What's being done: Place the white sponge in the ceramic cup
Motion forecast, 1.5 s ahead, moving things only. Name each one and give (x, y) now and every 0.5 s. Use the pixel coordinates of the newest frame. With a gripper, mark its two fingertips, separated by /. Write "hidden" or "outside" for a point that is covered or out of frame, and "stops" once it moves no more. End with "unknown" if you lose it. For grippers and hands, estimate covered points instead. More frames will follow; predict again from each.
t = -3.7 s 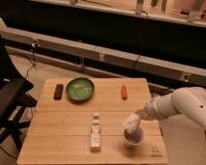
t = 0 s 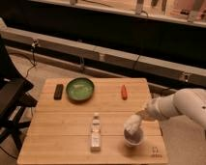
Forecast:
white sponge: (133, 125) (133, 125) (134, 129) (134, 132)
robot's right gripper: (140, 117)/(138, 116) (145, 122)/(133, 111) (151, 126)/(133, 109) (151, 126)/(133, 110)

